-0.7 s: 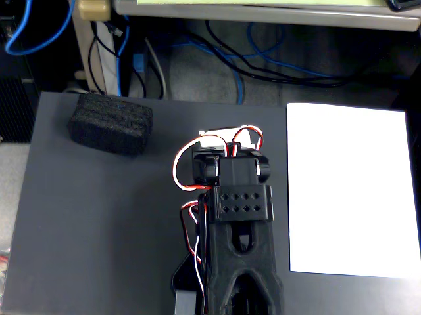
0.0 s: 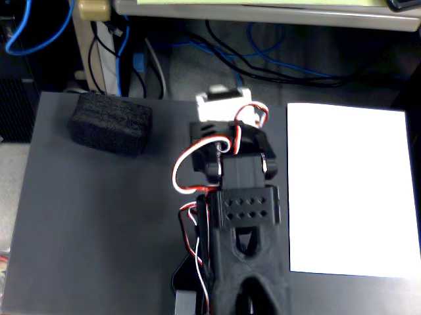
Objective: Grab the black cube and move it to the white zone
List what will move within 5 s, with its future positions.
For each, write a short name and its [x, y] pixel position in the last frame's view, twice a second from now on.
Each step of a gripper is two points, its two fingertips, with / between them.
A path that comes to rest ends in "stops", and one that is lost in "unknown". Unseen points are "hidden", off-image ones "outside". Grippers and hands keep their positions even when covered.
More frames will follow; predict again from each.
black foam block: [111, 123] [111, 123] [111, 123] [111, 123] [111, 123] [111, 123] [111, 123] [111, 123] [102, 130] [138, 100] [205, 46]
robot gripper: [220, 96]/[218, 87] [138, 94]/[131, 85] [111, 93]/[102, 78] [124, 98]/[117, 74] [122, 124]/[120, 88] [109, 136]/[118, 94] [97, 144]/[117, 97] [97, 155]/[115, 105] [110, 160]/[119, 111] [156, 130]/[161, 82] [225, 76]/[228, 31]

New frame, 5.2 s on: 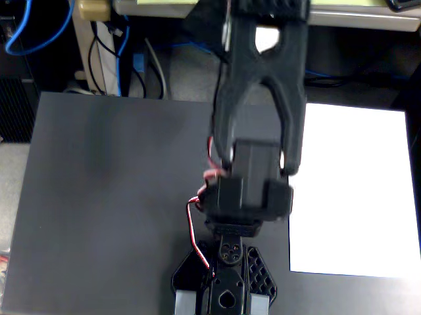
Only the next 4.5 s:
black foam block: [232, 25] hidden [403, 168] [377, 157] [362, 156] [366, 165] stops
robot gripper: [253, 55]/[255, 10] [338, 122]/[355, 78] [385, 177]/[403, 134] [380, 180]/[396, 137] [370, 181]/[384, 134] [363, 186]/[378, 123] [278, 91]/[282, 40] [236, 96]/[235, 68] [237, 126]/[238, 115] [246, 171]/[249, 161]

